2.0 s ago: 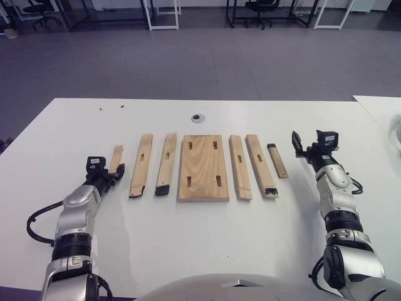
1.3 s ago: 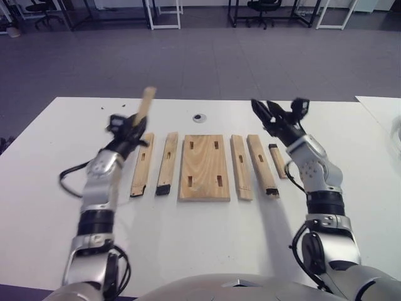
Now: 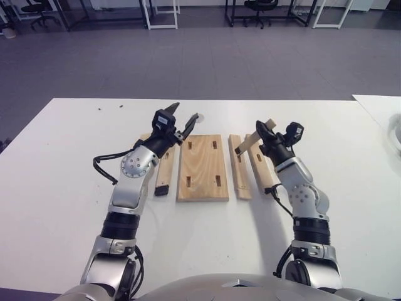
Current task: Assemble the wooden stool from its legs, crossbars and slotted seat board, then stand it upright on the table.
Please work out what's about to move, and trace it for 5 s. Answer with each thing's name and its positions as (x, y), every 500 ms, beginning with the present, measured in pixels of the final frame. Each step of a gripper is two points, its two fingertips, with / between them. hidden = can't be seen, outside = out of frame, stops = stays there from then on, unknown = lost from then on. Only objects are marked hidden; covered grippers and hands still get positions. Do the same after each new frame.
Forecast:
short wooden crossbar: (254, 137) (253, 144) (252, 148) (252, 147) (253, 147) (246, 127) (225, 115) (221, 120) (185, 156) (187, 154) (194, 157)
slotted wooden leg: (240, 167) (242, 167) (249, 169) (249, 168) (249, 167) (235, 143) (207, 126) (203, 129) (159, 161) (157, 153) (161, 149)
wooden leg with torn black tape: (262, 166) (261, 166) (264, 166) (267, 166) (271, 165) stops
left gripper: (179, 103)/(198, 114) (181, 105)/(199, 114) (174, 111)/(191, 120) (173, 111)/(191, 119) (175, 113)/(193, 122) (187, 115)/(198, 118) (196, 106)/(204, 98) (190, 110)/(197, 104) (145, 142)/(153, 137) (146, 134)/(156, 129) (154, 130)/(167, 126)
right gripper: (257, 121)/(264, 125) (254, 129)/(263, 131) (246, 135)/(253, 134) (240, 156)/(253, 151) (241, 171)/(257, 163) (233, 156)/(249, 147) (213, 144)/(226, 132) (211, 147)/(223, 134) (232, 162)/(245, 149) (224, 190)/(233, 176) (216, 197)/(224, 181)

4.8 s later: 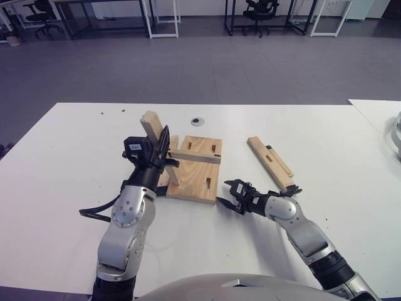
slotted wooden seat board: (197, 169) (196, 169) (195, 169) (195, 170) (198, 170) (209, 170) (222, 174) stops
short wooden crossbar: (195, 156) (192, 158) (189, 160) (184, 158) (185, 157) (207, 162) (231, 168) stops
slotted wooden leg: (162, 149) (160, 148) (158, 148) (153, 149) (155, 150) (175, 153) (196, 163) stops
wooden leg with black taped end: (167, 166) (166, 166) (166, 166) (165, 165) (166, 165) (166, 164) (166, 160) (171, 142) (175, 124) (217, 78) (248, 120)
left gripper: (155, 130)/(167, 125) (153, 130)/(166, 126) (152, 130)/(165, 128) (146, 132)/(158, 129) (147, 133)/(159, 131) (155, 103)/(174, 101) (149, 52)/(177, 50) (156, 93)/(177, 94) (162, 134)/(176, 138) (194, 95)/(209, 105) (177, 122)/(197, 134)
right gripper: (216, 198)/(224, 182) (216, 195)/(224, 180) (215, 193)/(223, 178) (215, 190)/(222, 175) (217, 186)/(225, 172) (235, 165)/(246, 153) (263, 127)/(279, 118) (257, 123)/(272, 117) (252, 119)/(265, 117) (239, 36)/(249, 41) (268, 85)/(278, 91)

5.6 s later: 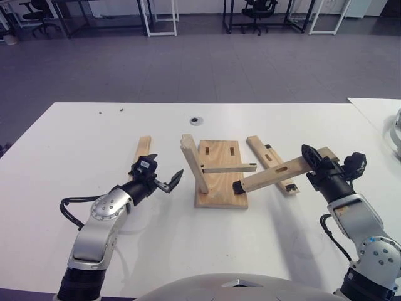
slotted wooden seat board: (222, 174) (226, 170) (229, 166) (232, 162) (228, 159) (220, 180) (221, 189) (209, 169) (212, 170) (217, 170) (217, 170)
short wooden crossbar: (229, 168) (235, 164) (240, 159) (245, 155) (238, 153) (207, 170) (195, 175) (177, 135) (189, 132) (217, 119) (217, 119)
slotted wooden leg: (195, 163) (202, 159) (209, 154) (216, 150) (208, 146) (182, 151) (175, 153) (184, 115) (191, 115) stops
wooden leg with black taped end: (286, 170) (283, 163) (280, 155) (277, 148) (270, 148) (232, 182) (216, 196) (163, 147) (181, 139) (241, 114) (241, 114)
left gripper: (157, 154)/(184, 169) (151, 120)/(183, 133) (146, 85)/(183, 97) (140, 50)/(182, 61) (179, 62)/(212, 71) (147, 138)/(168, 159) (175, 179)/(185, 209) (143, 124)/(164, 145) (171, 156)/(183, 182) (168, 133)/(189, 152) (168, 136)/(190, 154)
right gripper: (303, 145)/(312, 150) (299, 118)/(311, 121) (296, 91)/(311, 92) (292, 65)/(310, 62) (274, 61)/(287, 62) (222, 155)/(229, 146) (251, 161)/(261, 150) (257, 154)/(264, 139) (244, 146)/(254, 135) (270, 135)/(282, 126) (270, 152)/(282, 146)

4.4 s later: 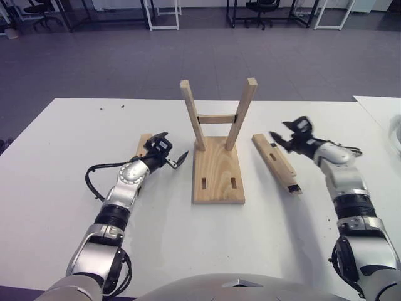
wooden leg with black-edged end: (139, 166) (139, 166) (139, 166) (139, 166) (139, 166) (139, 166) (139, 166) (138, 166) (137, 166) (135, 170) (133, 173)
wooden leg with torn black tape: (276, 164) (269, 165) (264, 166) stops
short wooden crossbar with black tape: (283, 160) (279, 160) (281, 154) (292, 128) (258, 96) (224, 63) (128, 109) (112, 132) (121, 144) (122, 148) (122, 152)
left gripper: (168, 133)/(189, 151) (168, 135)/(190, 153) (173, 132)/(196, 148) (191, 105)/(216, 116) (198, 77)/(216, 80) (206, 48)/(216, 44) (120, 102)/(128, 98) (105, 128)/(113, 123) (113, 140)/(121, 136) (113, 153)/(124, 152) (112, 165)/(127, 168)
right gripper: (269, 132)/(283, 122) (270, 149)/(282, 142) (275, 158)/(286, 154) (287, 134)/(299, 132) (253, 105)/(266, 98) (219, 76)/(233, 64) (238, 117)/(254, 105) (245, 134)/(260, 124) (246, 142)/(260, 133) (244, 142)/(259, 132) (242, 141)/(257, 131)

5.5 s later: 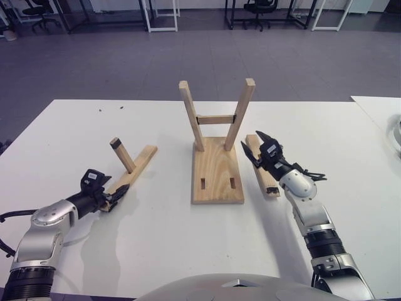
slotted wooden seat board: (217, 170) (217, 170) (217, 170) (217, 170) (217, 170) (217, 170) (227, 166) (233, 164) stops
short wooden crossbar: (217, 119) (217, 119) (217, 119) (217, 119) (217, 119) (217, 119) (225, 117) (228, 115) stops
slotted wooden leg: (193, 115) (193, 115) (193, 115) (193, 115) (193, 115) (193, 115) (202, 114) (206, 113) stops
wooden leg with black taped end: (241, 114) (241, 114) (241, 114) (241, 114) (241, 114) (241, 114) (248, 111) (251, 109) (250, 107) stops
wooden leg with black-edged end: (130, 177) (154, 122) (178, 68) (214, 68) (249, 149) (283, 162) (283, 152) (277, 145) (273, 144) stops
wooden leg with torn black tape: (263, 166) (263, 166) (263, 166) (263, 166) (263, 166) (263, 166) (263, 166) (265, 166) (266, 165) (270, 163) (267, 131)
short wooden crossbar with black tape: (123, 156) (142, 95) (160, 35) (187, 39) (231, 135) (261, 150) (254, 149) (246, 149) (242, 150) stops
left gripper: (112, 177)/(130, 184) (131, 130)/(151, 141) (151, 84)/(173, 98) (176, 90)/(195, 106) (190, 133)/(204, 152) (172, 152)/(190, 169) (169, 154)/(188, 170) (170, 153)/(189, 170) (173, 150)/(192, 167) (174, 141)/(193, 157) (172, 101)/(193, 113)
right gripper: (241, 141)/(256, 130) (230, 82)/(244, 76) (220, 24)/(232, 22) (231, 11)/(242, 16) (265, 114)/(276, 119) (300, 134)/(310, 139) (291, 121)/(303, 124) (278, 114)/(291, 115) (277, 126)/(293, 121) (281, 148)/(299, 139) (264, 146)/(281, 136)

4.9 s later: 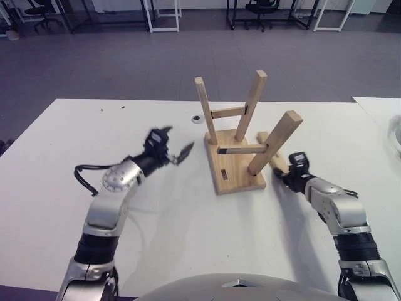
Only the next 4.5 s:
slotted wooden seat board: (232, 161) (232, 161) (232, 161) (232, 161) (222, 165) (215, 167) (213, 169) (212, 169) (213, 169) (219, 170)
short wooden crossbar: (228, 112) (228, 112) (228, 112) (228, 112) (225, 115) (221, 117) (219, 119) (218, 119) (221, 119) (222, 120)
slotted wooden leg: (206, 110) (206, 110) (206, 110) (206, 110) (202, 111) (198, 112) stops
wooden leg with black taped end: (251, 105) (251, 105) (251, 105) (251, 105) (248, 110) (245, 114) (241, 116) (241, 117) (244, 118) (245, 116)
wooden leg with black-edged end: (275, 142) (275, 142) (275, 142) (275, 142) (257, 151) (244, 157) (240, 158) (239, 159) (243, 159) (255, 159)
wooden leg with torn black tape: (279, 160) (219, 18) (221, 19) (137, 66) (155, 119) (169, 151) (175, 149) (175, 149) (180, 148) (189, 155)
short wooden crossbar with black tape: (242, 149) (242, 149) (242, 149) (242, 149) (223, 154) (211, 156) (207, 157) (207, 158) (210, 159) (221, 163)
left gripper: (172, 127)/(194, 142) (172, 0)/(188, 0) (168, 0)/(180, 0) (111, 31)/(119, 25) (135, 95)/(143, 89) (154, 132)/(163, 127) (163, 129)/(176, 126) (166, 138)/(186, 138) (173, 132)/(201, 133) (179, 109)/(204, 115)
right gripper: (274, 169)/(289, 165) (225, 51)/(247, 23) (226, 50)/(247, 22) (297, 22)/(327, 14) (256, 96)/(277, 90) (236, 116)/(253, 112) (248, 54)/(267, 54) (226, 83)/(249, 77) (230, 91)/(254, 85) (248, 81)/(272, 76)

